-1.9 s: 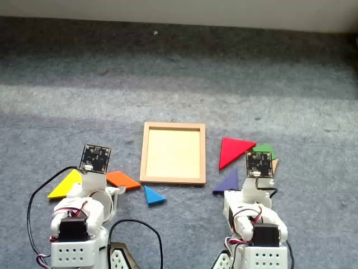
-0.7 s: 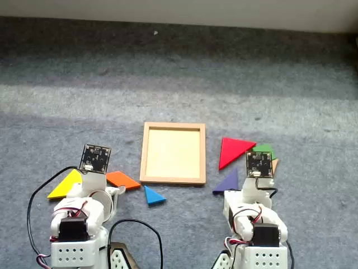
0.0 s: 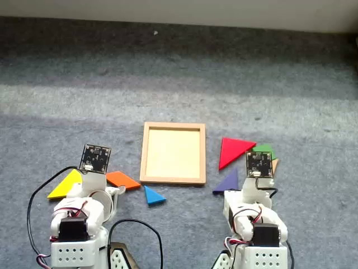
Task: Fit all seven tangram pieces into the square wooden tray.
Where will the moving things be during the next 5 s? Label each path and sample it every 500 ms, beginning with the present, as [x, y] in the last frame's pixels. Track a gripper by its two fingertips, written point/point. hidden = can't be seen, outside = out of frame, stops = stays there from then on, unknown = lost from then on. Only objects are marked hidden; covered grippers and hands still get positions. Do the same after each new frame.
right gripper: [248, 196]/[255, 196] [248, 196]/[255, 196] [248, 196]/[255, 196] [249, 176]/[258, 178] [245, 161]/[259, 166] [230, 151]/[250, 160] [222, 143]/[244, 156] [224, 141]/[245, 156] [223, 143]/[242, 158] [223, 143]/[242, 157] [225, 142]/[244, 156]

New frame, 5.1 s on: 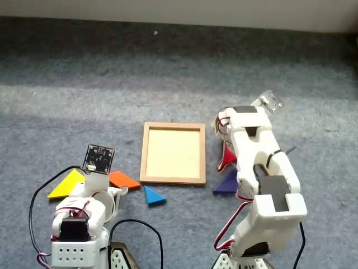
large red triangle: [234, 150] [234, 150] [234, 150] [236, 152] [237, 154] [237, 154] [237, 154] [238, 153] [241, 153] [238, 149] [232, 138]
right gripper: [226, 141]/[245, 156] [227, 140]/[246, 155] [230, 138]/[248, 152] [229, 141]/[247, 156] [228, 144]/[246, 159] [228, 141]/[246, 157] [229, 143]/[247, 158] [231, 143]/[247, 157] [233, 144]/[249, 157] [233, 139]/[248, 152] [226, 134]/[243, 143]

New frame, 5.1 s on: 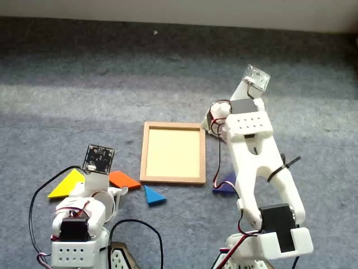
large red triangle: [231, 136] [229, 132] [227, 129] [225, 129] [224, 133] [220, 144] [218, 149] [218, 149] [218, 149] [217, 146] [217, 145]
right gripper: [224, 133]/[242, 141] [231, 126]/[247, 131] [238, 119]/[253, 121] [241, 117]/[254, 118] [238, 125]/[249, 126] [224, 134]/[233, 135] [223, 129]/[232, 129] [241, 135]/[248, 133] [250, 152]/[256, 148] [235, 157]/[240, 153] [230, 155]/[235, 150]

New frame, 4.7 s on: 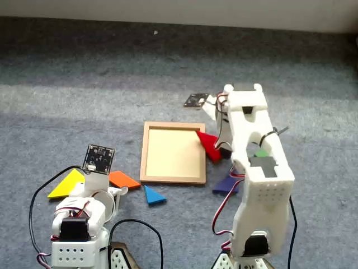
large red triangle: [217, 145] [217, 145] [217, 145] [213, 144] [203, 145] [192, 149] [189, 150] [189, 150] [200, 151] stops
right gripper: [225, 157]/[230, 152] [233, 154]/[238, 149] [242, 151]/[247, 146] [241, 149]/[246, 144] [226, 152]/[231, 147] [214, 157]/[220, 153] [209, 150]/[215, 146] [205, 157]/[211, 153] [196, 169]/[202, 165] [207, 159]/[213, 155] [218, 147]/[224, 144]

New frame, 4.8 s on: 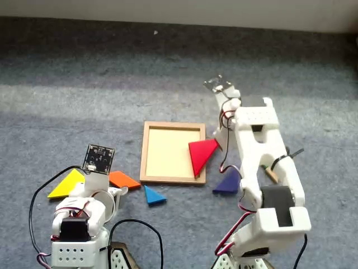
large red triangle: [201, 152] [194, 151] [187, 151] [185, 151] [185, 151] [187, 151] [191, 151] stops
left gripper: [97, 194]/[103, 195] [97, 194]/[103, 195] [97, 194]/[103, 195] [97, 194]/[103, 195] [97, 194]/[103, 195] [97, 194]/[103, 195] [97, 194]/[103, 195] [97, 194]/[103, 195] [97, 194]/[103, 195] [86, 191]/[92, 191] [76, 186]/[83, 187]
right gripper: [220, 147]/[227, 144] [213, 147]/[220, 144] [206, 147]/[213, 144] [194, 151]/[201, 147] [179, 157]/[185, 154] [174, 165]/[180, 161] [185, 173]/[191, 169] [207, 164]/[213, 161] [240, 173]/[246, 173] [245, 177]/[252, 177] [245, 177]/[252, 178]

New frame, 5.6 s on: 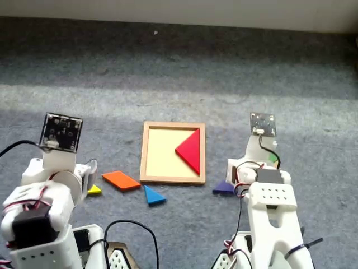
large yellow triangle: [74, 186] [74, 186] [74, 186] [74, 186] [75, 186] [79, 184] [83, 182] [97, 178] [109, 175] stops
orange parallelogram: [121, 180] [121, 180] [121, 180] [121, 180] [121, 180] [121, 180] [122, 180] [126, 176] [129, 173] stops
left gripper: [67, 183]/[74, 184] [60, 191]/[67, 193] [47, 197]/[53, 201] [68, 211]/[72, 215] [71, 211]/[76, 215] [68, 204]/[73, 208] [65, 196]/[70, 201] [73, 184]/[77, 188] [81, 175]/[86, 180] [92, 182]/[96, 187] [103, 189]/[107, 194]

